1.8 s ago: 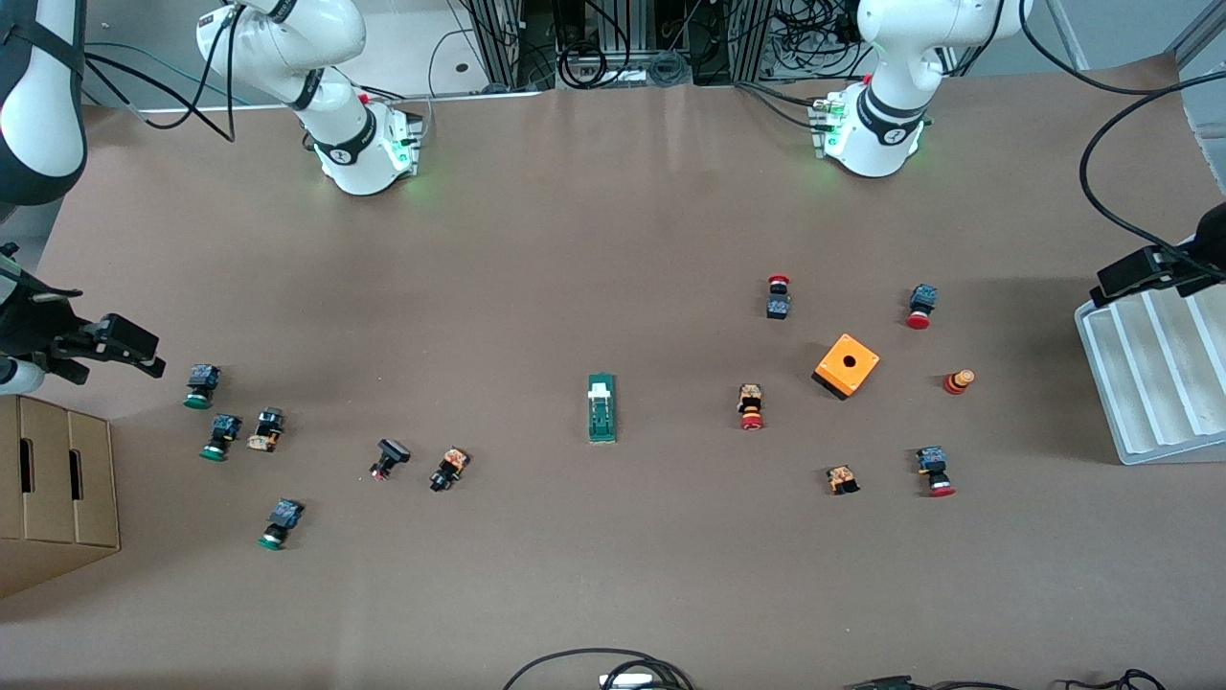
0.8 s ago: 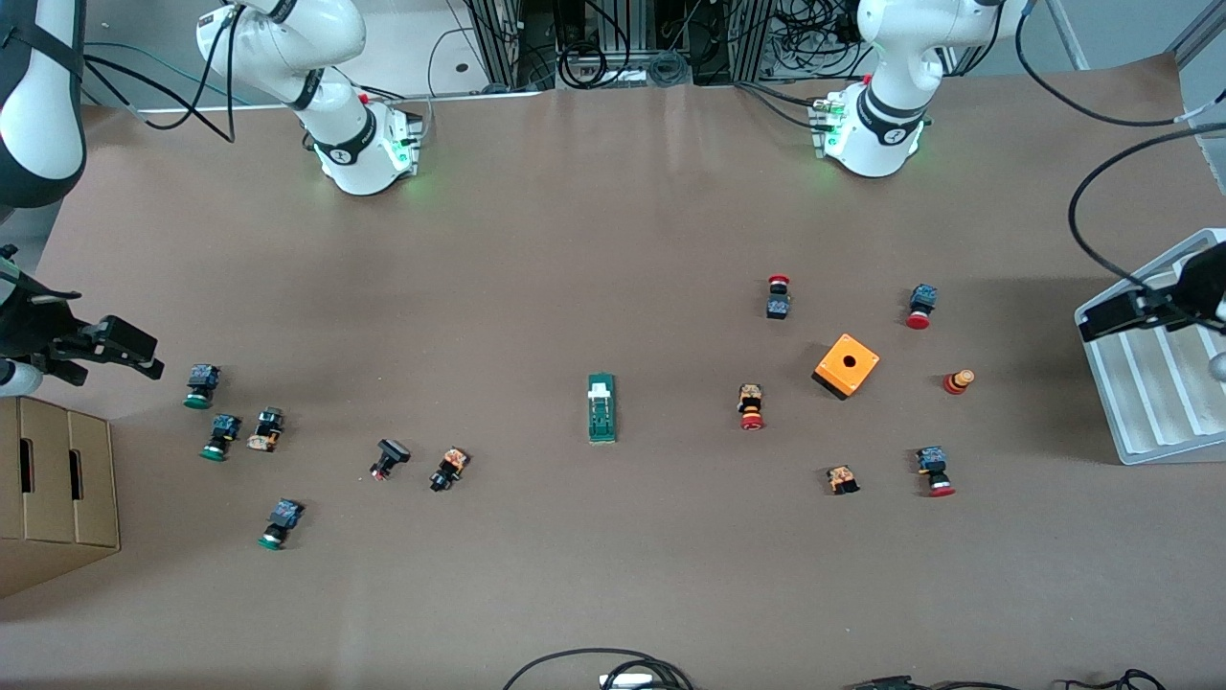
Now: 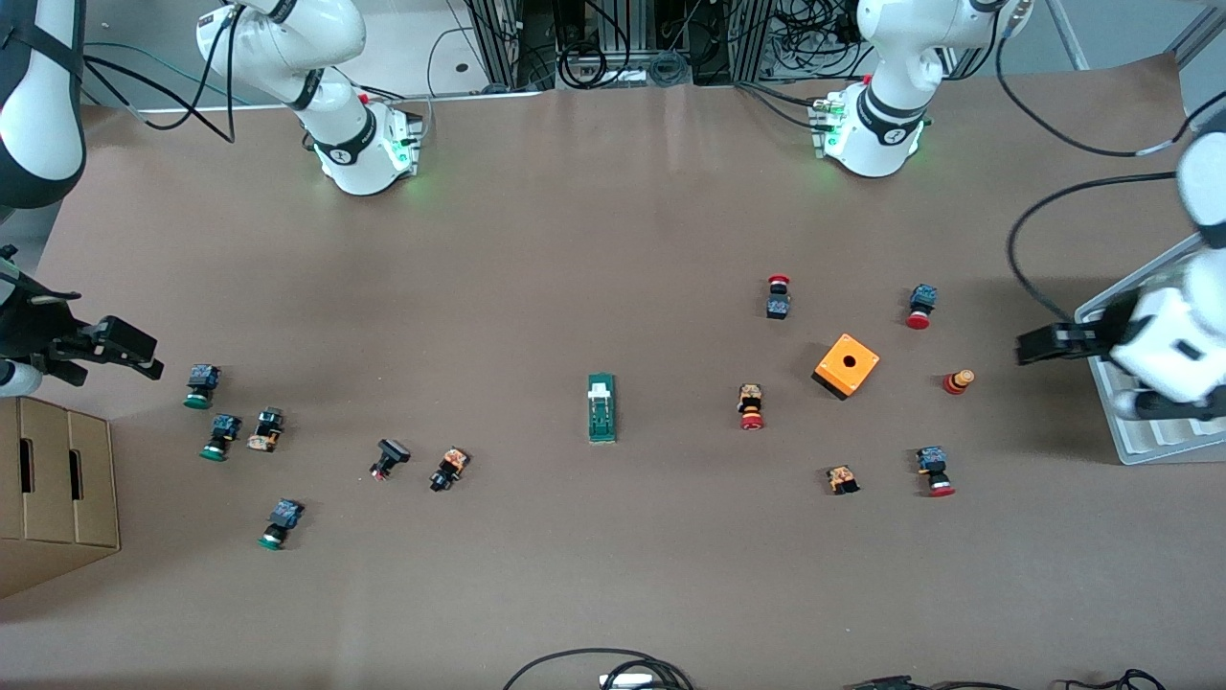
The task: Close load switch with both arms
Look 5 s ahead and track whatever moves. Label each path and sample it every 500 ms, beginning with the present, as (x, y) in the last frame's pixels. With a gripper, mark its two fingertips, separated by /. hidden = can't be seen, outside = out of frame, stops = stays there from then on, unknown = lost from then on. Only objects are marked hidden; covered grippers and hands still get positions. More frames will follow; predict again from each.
robot's left gripper: (1019, 358)/(1093, 353) (886, 369)/(960, 361) (798, 395)/(866, 380) (713, 372)/(785, 359) (631, 332)/(701, 316) (575, 324)/(639, 309) (558, 344)/(617, 333) (563, 355)/(618, 343) (573, 370)/(625, 359) (571, 372)/(622, 363) (566, 376)/(617, 371)

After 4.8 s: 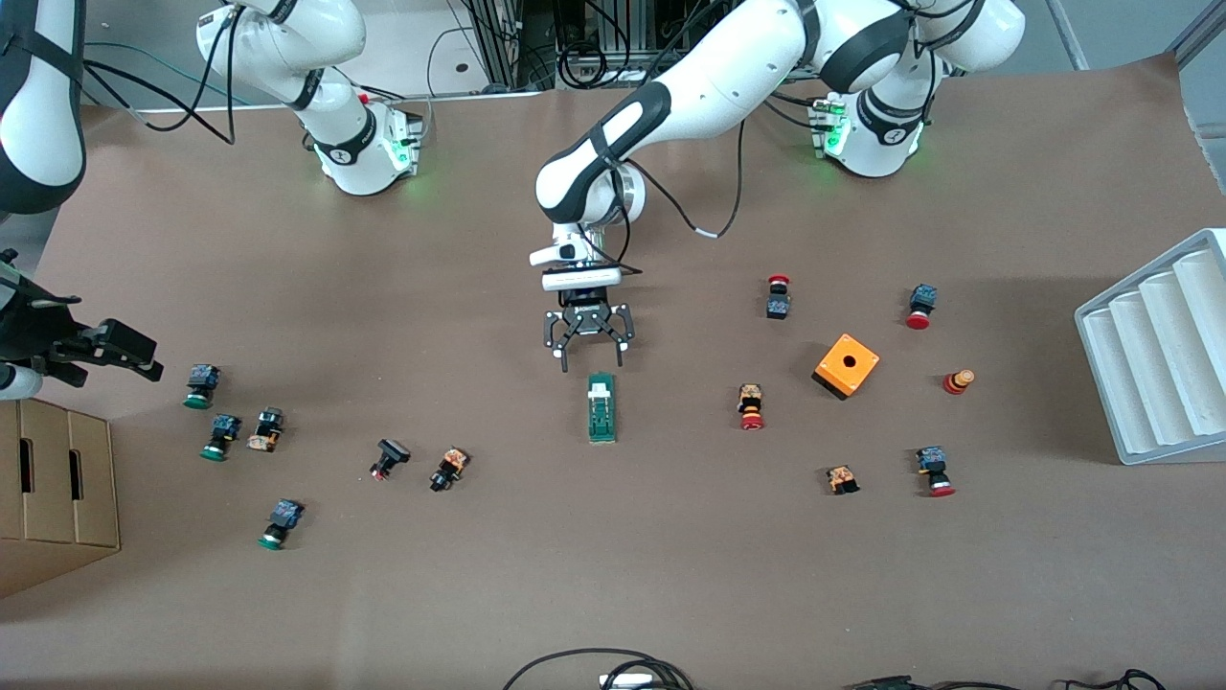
robot's right gripper: (88, 380)/(158, 375) (88, 380)/(158, 375) (88, 380)/(158, 375) (88, 380)/(158, 375) (89, 380)/(158, 375) (92, 381)/(161, 376) (136, 382)/(204, 374) (227, 383)/(291, 378) (355, 390)/(412, 402) (464, 399)/(513, 423) (534, 400)/(573, 435)

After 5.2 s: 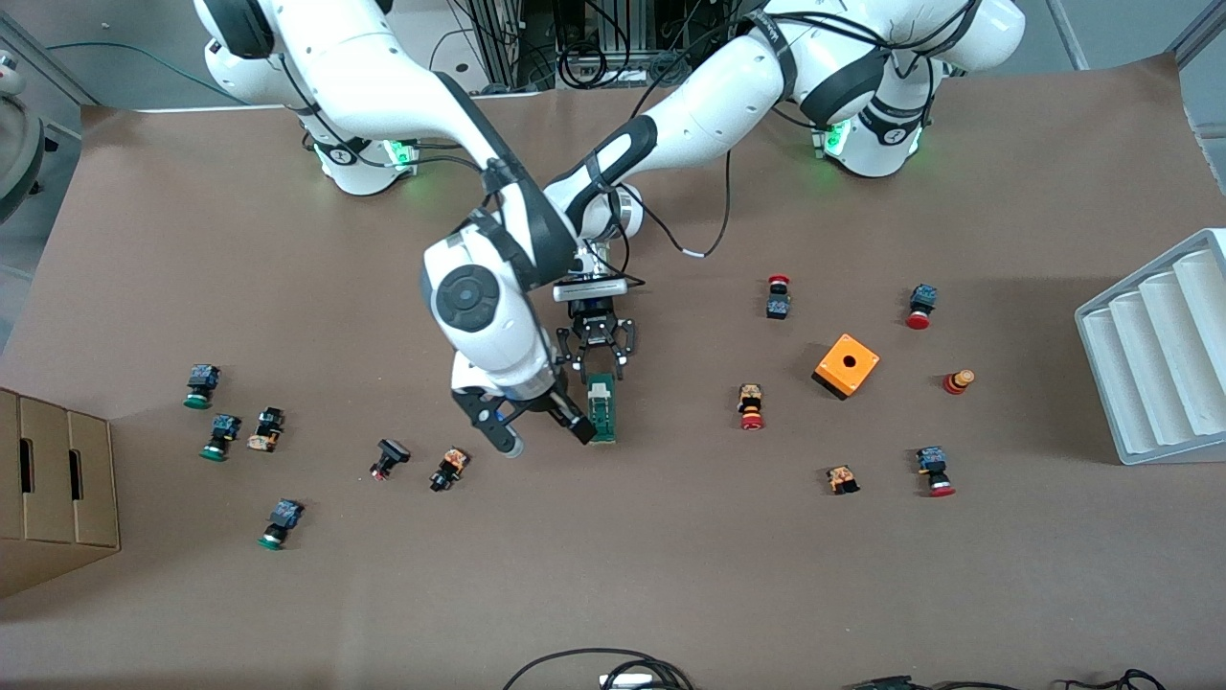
robot's right gripper: (549, 399)/(585, 435) (582, 395)/(607, 430) (590, 385)/(607, 418) (590, 379)/(603, 409) (593, 376)/(604, 403) (600, 373)/(610, 396) (600, 375)/(608, 397) stops

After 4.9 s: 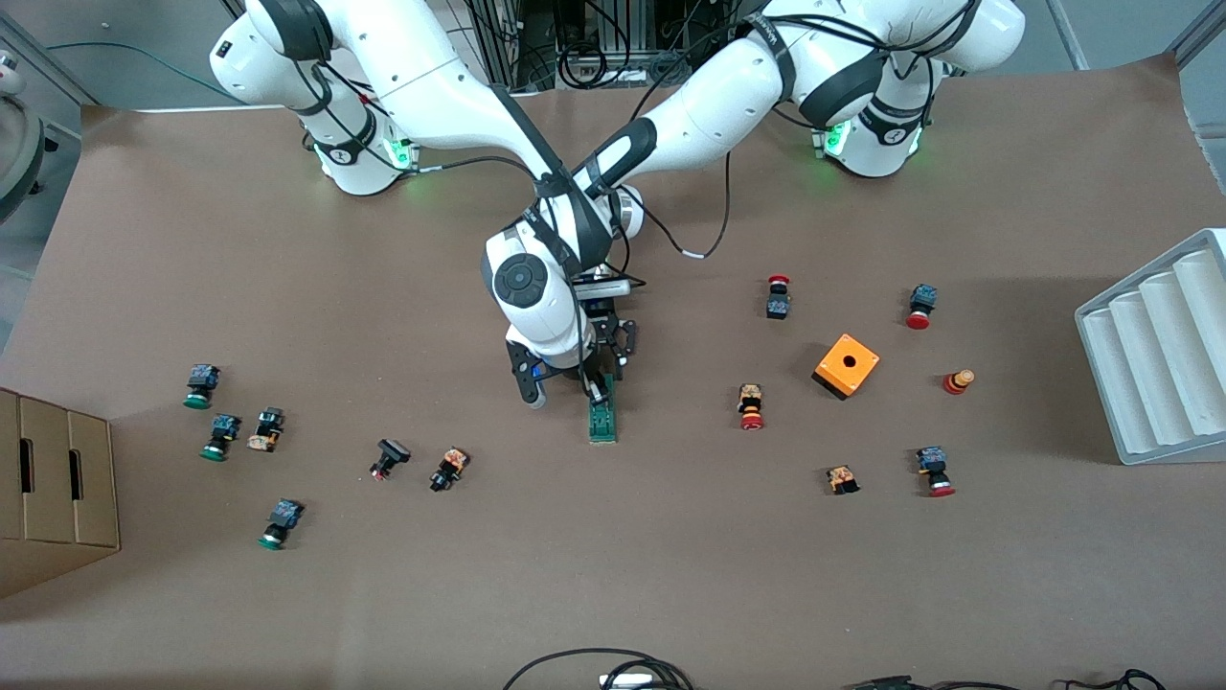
white lever of green load switch: (600, 393) (600, 395) (600, 398) (600, 403) (601, 405) (601, 408) (601, 411) (601, 415) (601, 419) (601, 423) (601, 432)
robot's right gripper: (601, 384)/(606, 397) (600, 385)/(605, 397) (600, 388)/(604, 400) (593, 402)/(597, 415) (596, 402)/(600, 414) (602, 403)/(605, 413) (602, 409)/(605, 419) (602, 412)/(605, 422) (602, 416)/(605, 426) (602, 422)/(605, 432) (602, 437)/(605, 447)

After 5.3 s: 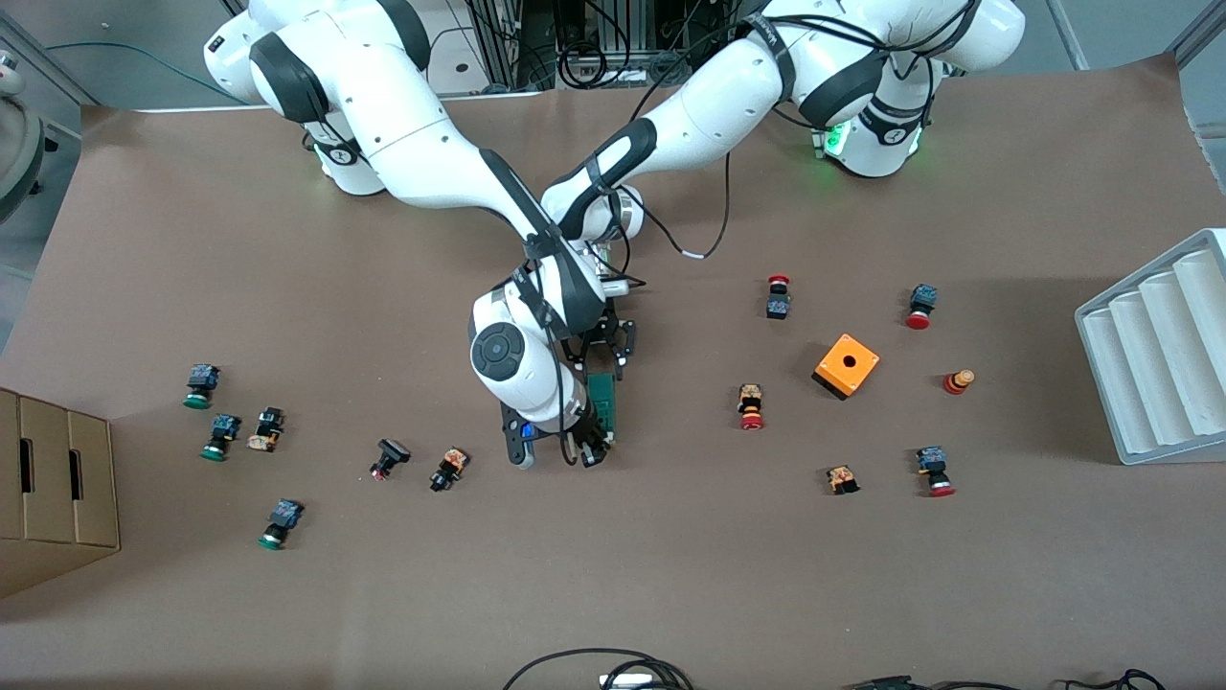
robot's left gripper: (588, 386)/(619, 382) (588, 386)/(619, 382) (586, 386)/(622, 381) (580, 386)/(627, 379) (573, 378)/(622, 369) (566, 368)/(616, 358) (551, 356)/(605, 345) (550, 342)/(608, 330) (557, 325)/(620, 316) (576, 304)/(646, 297) (612, 294)/(691, 295)
robot's right gripper: (603, 440)/(605, 450) (593, 436)/(599, 462) (515, 405)/(538, 454) (340, 370)/(381, 404) (199, 350)/(255, 357) (138, 327)/(202, 326) (126, 331)/(192, 326) (123, 332)/(190, 327) (136, 333)/(204, 327) stops

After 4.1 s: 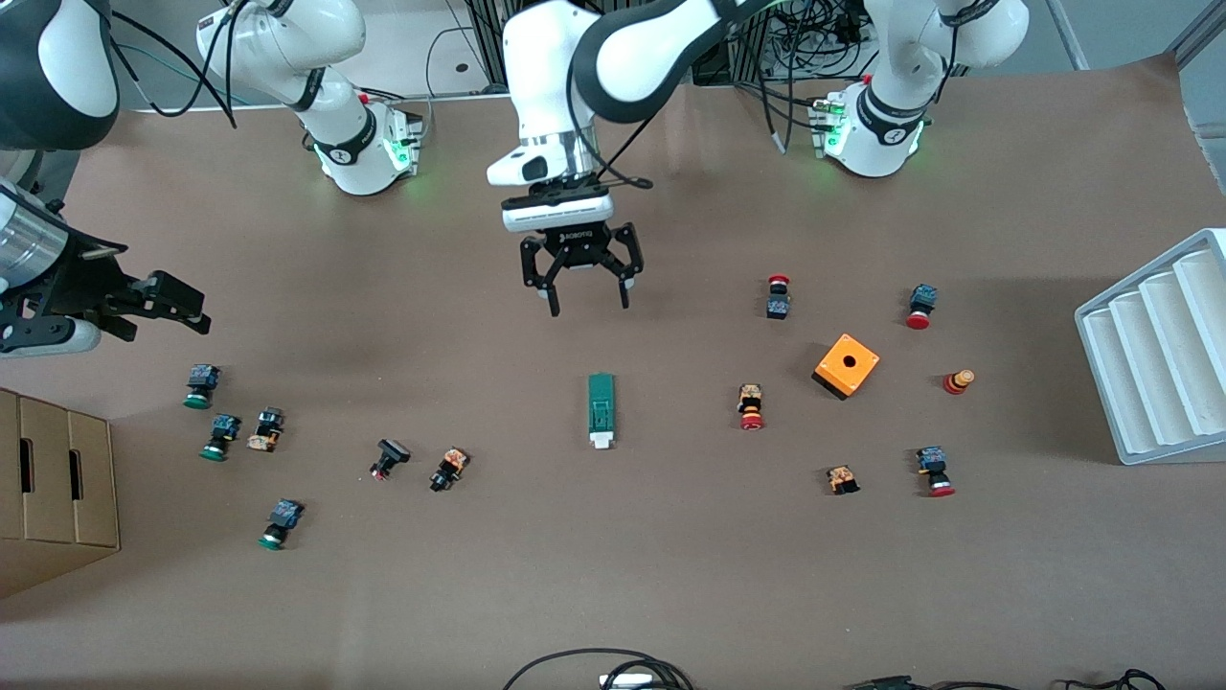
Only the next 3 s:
robot's left gripper: (559, 317)/(624, 309) (582, 300)/(654, 295) (627, 297)/(707, 299) (737, 329)/(827, 335) (842, 357)/(931, 359) (961, 373)/(1045, 367) (1040, 348)/(1118, 338)

